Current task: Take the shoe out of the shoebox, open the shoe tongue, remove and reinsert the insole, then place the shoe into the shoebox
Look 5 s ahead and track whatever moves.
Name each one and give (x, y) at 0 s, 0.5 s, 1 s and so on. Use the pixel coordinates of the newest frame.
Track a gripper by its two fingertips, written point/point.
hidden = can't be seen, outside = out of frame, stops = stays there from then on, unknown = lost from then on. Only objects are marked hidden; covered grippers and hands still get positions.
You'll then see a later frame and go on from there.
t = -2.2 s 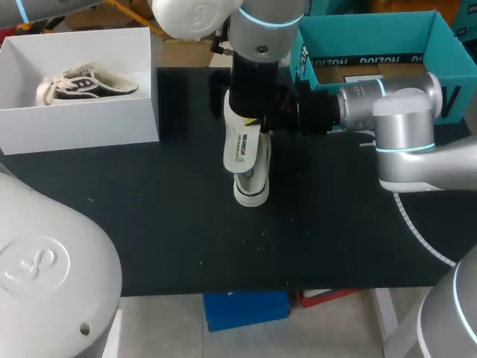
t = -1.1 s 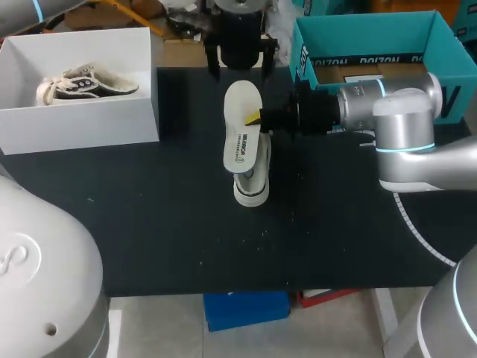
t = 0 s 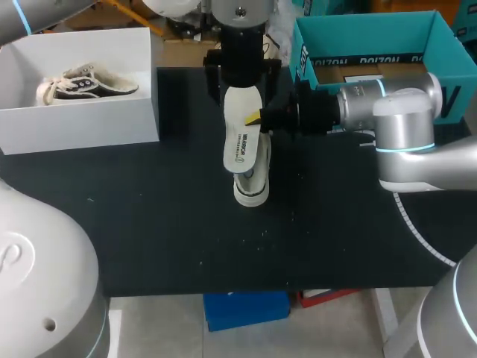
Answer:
robot's left gripper: (264, 106)/(223, 105) (259, 130)/(217, 130) (242, 132)/(204, 139) (244, 125)/(207, 136) (230, 123)/(203, 141) (216, 127)/(200, 152) (210, 124)/(205, 151) (223, 126)/(222, 143) (238, 129)/(238, 141) (241, 129)/(241, 135) (243, 130)/(243, 132)

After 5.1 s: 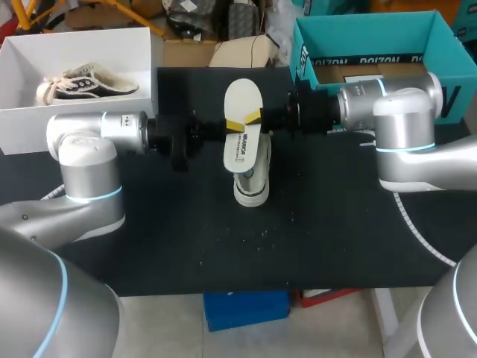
white insole: (242, 125) (234, 136) (230, 163) (228, 163) (228, 163) (233, 176) (235, 183) (240, 181) (247, 172) (251, 166) (250, 165)
robot's left gripper: (243, 130)/(243, 132) (234, 139)/(234, 141) (231, 165)/(230, 167) (230, 165)/(229, 167) (230, 165)/(229, 167) (234, 179)/(233, 181) (232, 187)/(231, 189) (244, 190)/(242, 191) (249, 175)/(247, 176) (253, 161)/(252, 162) (260, 152)/(248, 161)
robot's right gripper: (244, 122)/(244, 124) (254, 106)/(264, 125) (270, 114)/(291, 128) (269, 118)/(294, 129) (282, 146)/(309, 143) (297, 152)/(322, 148) stops

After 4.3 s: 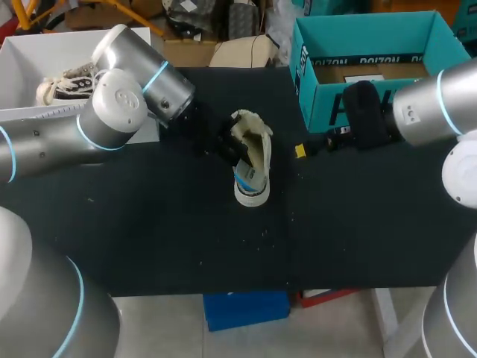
white insole: (251, 167) (251, 165) (250, 164) stops
robot's left gripper: (253, 165)/(252, 167) (258, 153)/(250, 161) (257, 159)/(247, 167) (246, 169)/(244, 171) (243, 173)/(242, 175) (244, 167)/(242, 169) (246, 165)/(244, 166) (245, 164)/(244, 166) (244, 170)/(242, 171) (258, 166)/(248, 171) (244, 156)/(239, 158)

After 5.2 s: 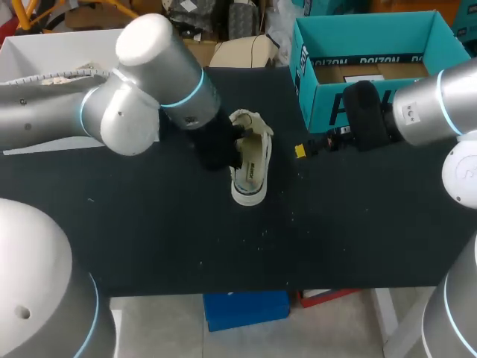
robot's left gripper: (241, 167)/(241, 168) (242, 179)/(242, 179) (253, 176)/(253, 176) (239, 119)/(239, 119) (241, 98)/(241, 98) (258, 106)/(258, 106) (259, 119)/(259, 119) (262, 135)/(262, 135) (258, 110)/(258, 110) (241, 114)/(241, 114) (243, 128)/(243, 128)

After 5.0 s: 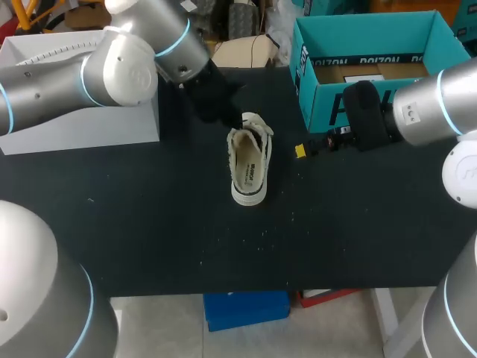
robot's left gripper: (243, 128)/(243, 128) (247, 142)/(247, 142) (245, 118)/(237, 126) (246, 111)/(220, 138) (232, 104)/(209, 135) (190, 109)/(178, 141) (168, 116)/(170, 143) stops
robot's right gripper: (297, 152)/(323, 148) (297, 152)/(323, 148) (297, 152)/(323, 148) (297, 152)/(323, 148) (297, 152)/(323, 148) (297, 152)/(323, 148) (297, 152)/(323, 148) (297, 152)/(323, 148) (297, 154)/(323, 149) (263, 147)/(296, 148) (249, 141)/(275, 139)

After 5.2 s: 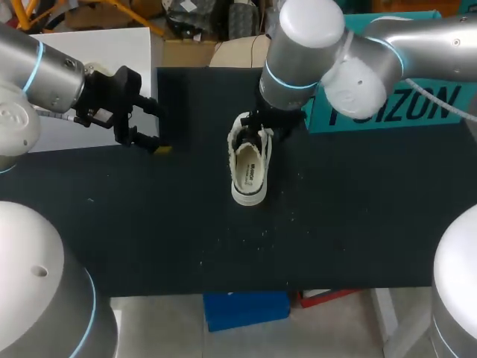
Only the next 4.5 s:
white insole: (250, 160) (250, 160) (252, 161) (262, 146) (283, 110) (303, 87) (315, 77) (345, 51) (369, 42) (371, 57)
black and white canvas shoe: (250, 157) (250, 157) (251, 157) (261, 142) (281, 105) (298, 82) (308, 72) (339, 47) (363, 39) (368, 54)
robot's right gripper: (254, 142)/(275, 140) (262, 148)/(278, 146) (264, 157)/(275, 155) (271, 141)/(271, 141) (297, 92)/(297, 92) (307, 70)/(307, 70) (312, 61)/(312, 60) (341, 32)/(341, 31) (371, 25)/(371, 24) (372, 45)/(372, 45)

